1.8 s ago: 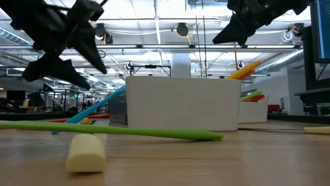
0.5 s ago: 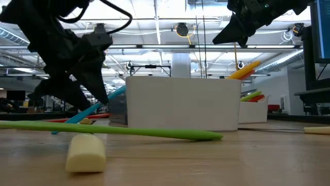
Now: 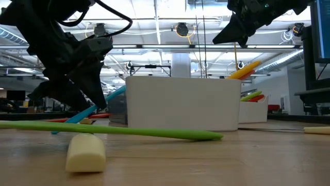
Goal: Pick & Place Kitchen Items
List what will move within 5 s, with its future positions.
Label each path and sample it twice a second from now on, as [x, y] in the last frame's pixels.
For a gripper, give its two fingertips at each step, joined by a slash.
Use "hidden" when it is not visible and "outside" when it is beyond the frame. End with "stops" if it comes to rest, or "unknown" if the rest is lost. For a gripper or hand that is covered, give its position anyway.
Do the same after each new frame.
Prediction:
teal silicone spatula: [97, 106] [95, 104] [94, 73] [111, 26] [141, 7] [165, 7] [173, 13] [176, 15] [179, 18] [181, 22] [183, 27]
robot's left gripper: [94, 114]/[106, 107] [104, 117]/[108, 115] [106, 88]/[107, 87] [131, 20]/[132, 18] [155, 10]/[155, 9] [170, 6]/[171, 5] [183, 10]/[183, 9] [181, 17]/[181, 16] [187, 13]/[188, 12] [187, 18]/[188, 17] [187, 25]/[190, 21]
robot's right gripper: [212, 41]/[212, 41] [212, 41]/[212, 41] [212, 41]/[212, 42] [212, 40]/[212, 40] [195, 9]/[195, 10] [183, 12]/[181, 22] [181, 20]/[183, 32] [181, 18]/[183, 31] [176, 24]/[179, 36] [178, 32]/[182, 40] [180, 39]/[181, 40]

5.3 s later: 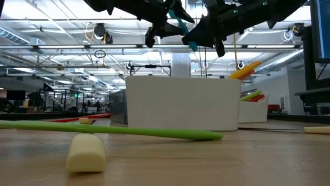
teal silicone spatula: [182, 28] [191, 28] [196, 29] [203, 27] [210, 30] [221, 56] [211, 65] [199, 76] hidden hidden hidden
robot's left gripper: [186, 30]/[192, 20] [174, 42]/[185, 25] [142, 35]/[154, 22] [136, 36]/[145, 19] [130, 33]/[136, 14] [130, 32]/[136, 12] [130, 32]/[136, 14] [130, 32]/[136, 14] [130, 32]/[136, 15] [130, 34]/[135, 17] [128, 38]/[134, 20]
robot's right gripper: [182, 41]/[182, 42] [191, 44]/[192, 45] [204, 48]/[204, 49] [217, 51]/[217, 51] [240, 45]/[238, 46] [260, 55]/[259, 57] [244, 54]/[243, 56] [237, 66]/[236, 69] [222, 67]/[220, 72] [243, 58]/[238, 68] [234, 41]/[231, 49]

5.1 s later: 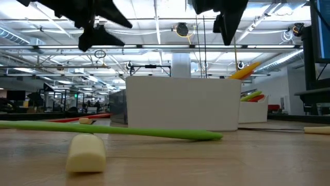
red silicone spatula: [78, 118] [78, 118] [78, 118] [78, 118] [78, 118] [79, 118] [83, 119] [79, 95] [126, 20] hidden hidden
utensil with pale wooden handle: [87, 121] [87, 121] [87, 121] [88, 121] [89, 121] [91, 121] [96, 122] stops
robot's left gripper: [125, 44]/[131, 26] [97, 79]/[107, 65] [66, 104]/[79, 99] [73, 105]/[85, 102] [65, 115]/[73, 115] [67, 125]/[73, 127] [71, 126]/[72, 127] [71, 103]/[71, 103] [131, 20]/[131, 20] outside outside
robot's right gripper: [231, 39]/[229, 46] [225, 28]/[224, 36] [221, 14]/[219, 23] [223, 13]/[221, 22] [223, 13]/[221, 23] [223, 12]/[221, 22] [223, 13]/[221, 23] [223, 13]/[221, 23] [218, 8]/[216, 18] outside outside

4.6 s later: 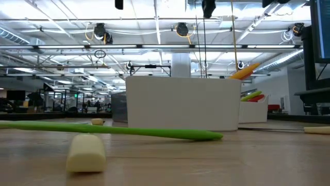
red silicone spatula: hidden hidden hidden hidden hidden [183, 2] [200, 16] [232, 29] [263, 22] [240, 17] [211, 29]
robot's left gripper: outside outside outside outside outside outside [171, 22]/[175, 2] [170, 25]/[175, 6] [170, 25]/[175, 7] [167, 31]/[172, 14] [167, 31]/[172, 14]
robot's right gripper: outside outside outside outside outside outside/[172, 1] [199, 25]/[199, 27] [243, 50]/[242, 52] [310, 13]/[309, 17] outside outside

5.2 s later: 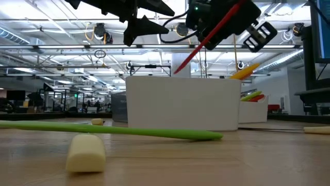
red silicone spatula: [210, 36] [205, 45] [194, 58] [192, 56] [205, 72] [212, 82] stops
robot's right gripper: outside [220, 16]/[224, 20] [205, 21]/[212, 29] [208, 1]/[217, 12] outside outside/[294, 4] [296, 22]/[295, 31] [303, 22]/[295, 38] [314, 33]/[300, 49] outside/[319, 85] outside/[325, 106]

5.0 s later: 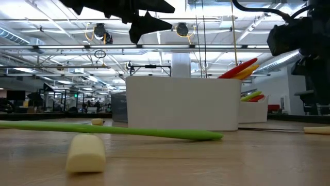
metal spatula with wooden handle: [294, 130] [294, 130] [294, 130] [294, 130] [301, 117] [309, 100] [318, 83] hidden hidden hidden hidden
robot's left gripper: [170, 25]/[172, 10] [144, 32]/[141, 16] [114, 34]/[110, 21] [108, 37]/[103, 23] [105, 33]/[99, 17] [105, 31]/[98, 15] [105, 32]/[99, 14] [107, 27]/[101, 9] [109, 10]/outside [113, 2]/outside outside
robot's right gripper: outside/[325, 106] outside/[324, 106] outside outside outside outside outside outside outside outside outside

